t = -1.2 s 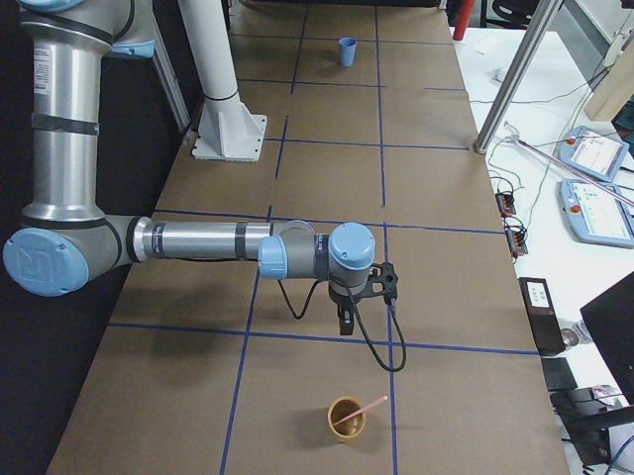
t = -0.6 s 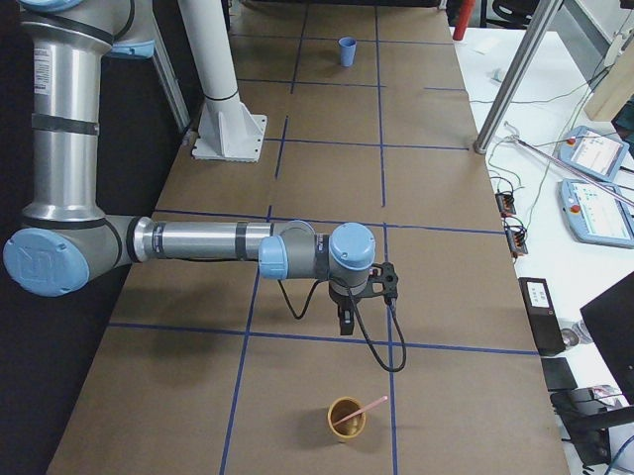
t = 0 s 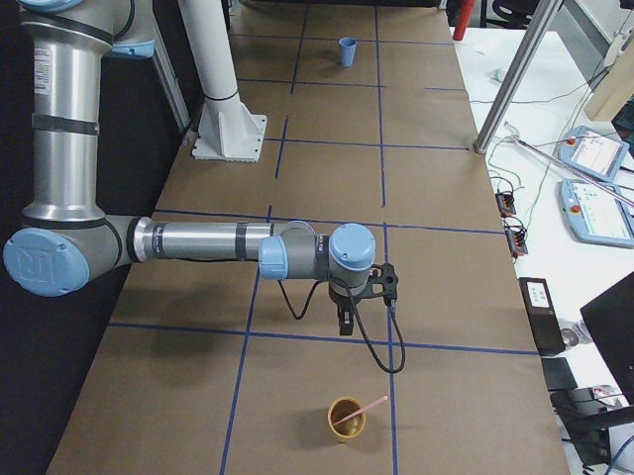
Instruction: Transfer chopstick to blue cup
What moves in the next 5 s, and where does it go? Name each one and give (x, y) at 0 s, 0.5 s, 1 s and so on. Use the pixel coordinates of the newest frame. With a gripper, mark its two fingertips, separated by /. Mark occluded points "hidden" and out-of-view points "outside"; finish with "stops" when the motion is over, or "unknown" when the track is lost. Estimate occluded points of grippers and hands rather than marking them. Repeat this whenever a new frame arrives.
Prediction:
blue cup: (348, 52) (348, 52) (348, 52) (348, 52) (351, 54) (348, 75) (340, 107) (337, 117) (333, 128) stops
robot's left gripper: outside outside/(355, 3) (352, 18)/(350, 25) (347, 36)/(346, 44) (347, 43)/(346, 48) (355, 61)/(355, 61) (336, 102)/(337, 102) (334, 116)/(334, 117) (331, 122)/(331, 123) (331, 122)/(331, 125) (335, 101)/(337, 111)

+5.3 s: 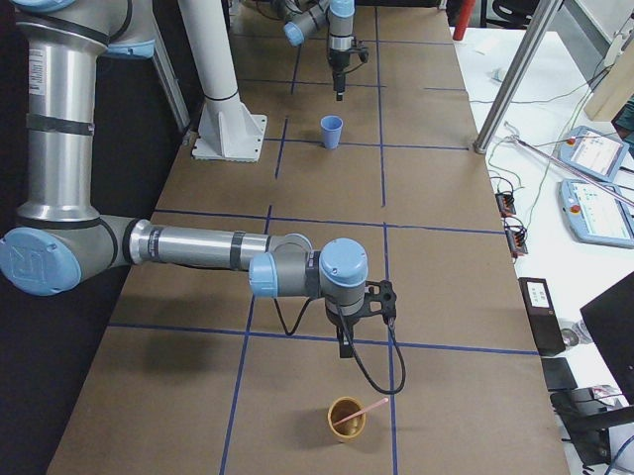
pink chopstick: (360, 412) (360, 412) (360, 412) (360, 412) (361, 410) (363, 406) (366, 401) (373, 347) (380, 287) (378, 227) (363, 170)
robot's left gripper: (337, 92)/(339, 102) (337, 89)/(340, 98) (337, 87)/(340, 97) (337, 87)/(340, 96) (337, 87)/(340, 96) (337, 87)/(340, 96) (337, 87)/(340, 96) (338, 86)/(341, 96) (338, 86)/(341, 95) (341, 76)/(344, 84) (346, 67)/(350, 75)
robot's right gripper: (344, 316)/(346, 351) (343, 372)/(343, 414) (358, 386)/(355, 429) (364, 389)/(362, 433) (370, 384)/(370, 424) (376, 397)/(376, 412) (386, 388)/(386, 392) (379, 357)/(380, 361) (396, 255)/(397, 258) (397, 152)/(398, 155) (376, 99)/(377, 102)

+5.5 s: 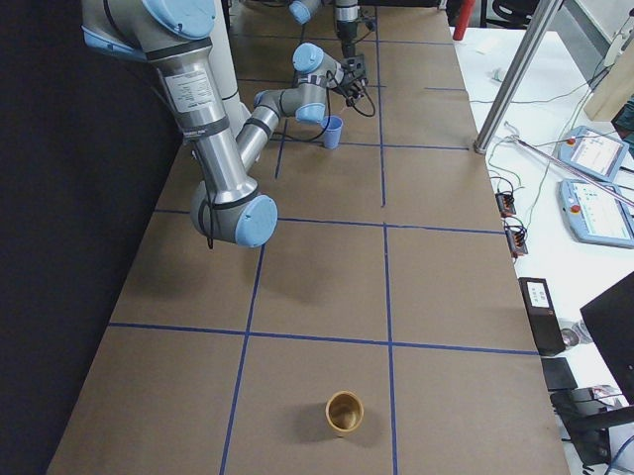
pink chopstick: (346, 107) (344, 112) (341, 117) (340, 121) stops
robot's left gripper: (347, 66)/(351, 74) (347, 67)/(351, 75) (347, 66)/(350, 74) (346, 66)/(350, 74) (348, 54)/(348, 63) (354, 25)/(350, 34) outside/(352, 1) outside outside outside outside
robot's right gripper: (362, 94)/(363, 96) (356, 105)/(356, 107) (348, 110)/(348, 112) (346, 104)/(348, 118) (341, 119)/(345, 141) (357, 183)/(366, 208) (353, 284)/(367, 315) (343, 319)/(358, 354) (345, 315)/(356, 351) (341, 316)/(346, 353) (339, 314)/(345, 349)

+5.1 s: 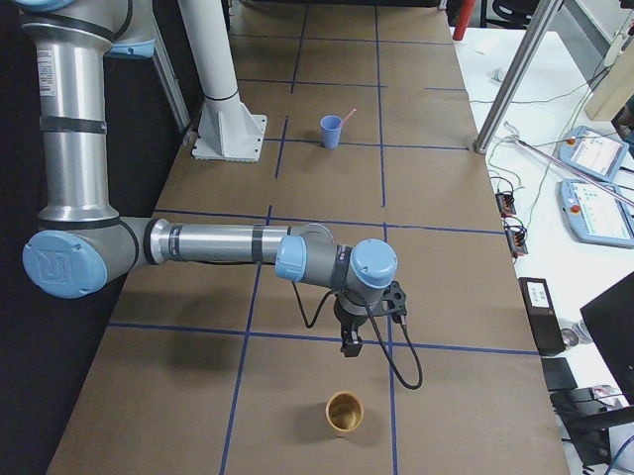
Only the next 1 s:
robot's right gripper: (339, 314)/(345, 349) (340, 312)/(345, 348) (354, 309)/(354, 344)

